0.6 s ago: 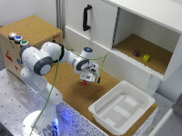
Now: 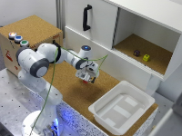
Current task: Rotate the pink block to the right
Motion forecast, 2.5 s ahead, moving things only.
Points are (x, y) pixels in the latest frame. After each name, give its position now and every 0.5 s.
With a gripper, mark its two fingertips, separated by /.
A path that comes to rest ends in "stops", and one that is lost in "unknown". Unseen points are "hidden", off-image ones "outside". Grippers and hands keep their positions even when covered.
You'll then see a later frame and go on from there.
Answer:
pink block: (85, 81) (85, 80) (87, 78) (88, 79) (89, 81) (91, 81)
gripper: (89, 77)/(86, 76) (89, 78)/(88, 76) (87, 78)/(90, 76) (88, 82)/(91, 80) (89, 81)/(92, 79) (91, 80)/(94, 79)

